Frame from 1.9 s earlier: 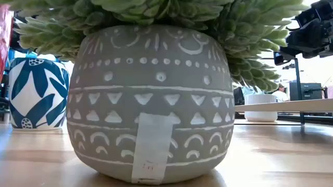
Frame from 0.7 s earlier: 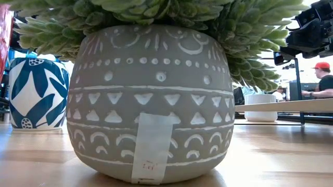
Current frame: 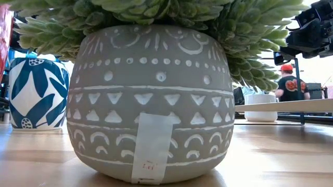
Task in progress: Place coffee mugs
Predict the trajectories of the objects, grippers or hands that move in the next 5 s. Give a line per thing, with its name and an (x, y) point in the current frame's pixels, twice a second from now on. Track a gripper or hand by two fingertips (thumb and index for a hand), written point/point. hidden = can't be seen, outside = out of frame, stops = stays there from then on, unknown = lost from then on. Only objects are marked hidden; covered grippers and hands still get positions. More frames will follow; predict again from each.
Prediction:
robot gripper: (276, 63)/(284, 61) (276, 63)/(284, 61) (276, 63)/(284, 61) (276, 63)/(284, 61) (276, 62)/(283, 60) (270, 52)/(279, 51) (250, 39)/(260, 38) (238, 49)/(250, 49) (238, 71)/(253, 74) (240, 87)/(258, 93) (240, 91)/(257, 97)

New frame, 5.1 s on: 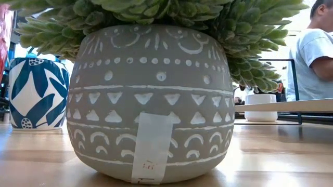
white mug: (261, 108) (261, 108) (259, 108) (253, 106) (237, 94) hidden hidden hidden (276, 67) (262, 77) (251, 84)
robot gripper: (240, 92)/(257, 98) (243, 101)/(258, 101) (241, 105)/(249, 103) (240, 111)/(247, 107) (223, 96)/(229, 94) (198, 70)/(204, 68) (206, 52)/(212, 50) (227, 57)/(233, 54) (248, 61)/(255, 59) (245, 80)/(251, 75) (236, 92)/(242, 86)

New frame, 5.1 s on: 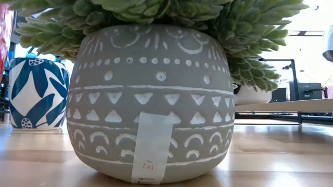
robot gripper: (235, 92)/(241, 87) (236, 92)/(242, 87) (235, 92)/(247, 83) (226, 82)/(245, 73) (212, 63)/(233, 57) (201, 47)/(222, 43) (195, 37)/(215, 34) (196, 32)/(216, 30) (202, 35)/(222, 32) (208, 42)/(229, 39) (202, 50)/(223, 47)

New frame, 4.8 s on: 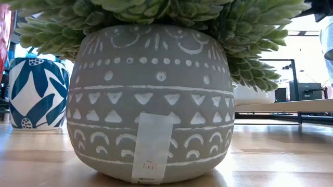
robot gripper: (206, 47)/(226, 44) (198, 55)/(219, 52) (193, 61)/(214, 58) (189, 68)/(210, 65) (187, 73)/(208, 71) (187, 77)/(207, 74) (189, 79)/(203, 77) (191, 81)/(200, 78) (193, 81)/(199, 78) (193, 79)/(199, 77) (193, 76)/(199, 73)

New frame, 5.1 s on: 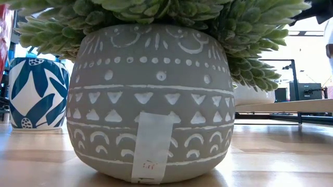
robot gripper: (193, 75)/(199, 73) (191, 61)/(197, 58) (190, 47)/(196, 44) (183, 23)/(190, 20) outside outside outside outside outside outside (291, 5)/(299, 2)
human hand on the left: outside outside outside (303, 64)/(304, 71) (302, 61)/(299, 65) outside outside outside outside outside outside
human hand on the right: outside outside outside (318, 46)/(312, 49) (309, 48)/(302, 51) (325, 51)/(317, 54) outside outside outside outside outside

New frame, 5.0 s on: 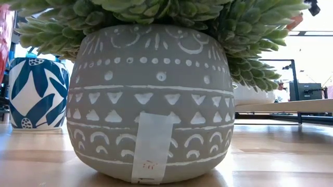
orange mug: (284, 11) (292, 19) (301, 27) (302, 39) (297, 55) (295, 60) (290, 57) (291, 61) (291, 63) stops
robot gripper: (291, 5)/(299, 2) (304, 13)/(311, 9) (316, 20)/(324, 16) (320, 30)/(327, 26) (317, 43)/(325, 39) (317, 51)/(325, 47) (313, 50)/(321, 47) (313, 55)/(321, 52) (314, 57)/(322, 54) stops

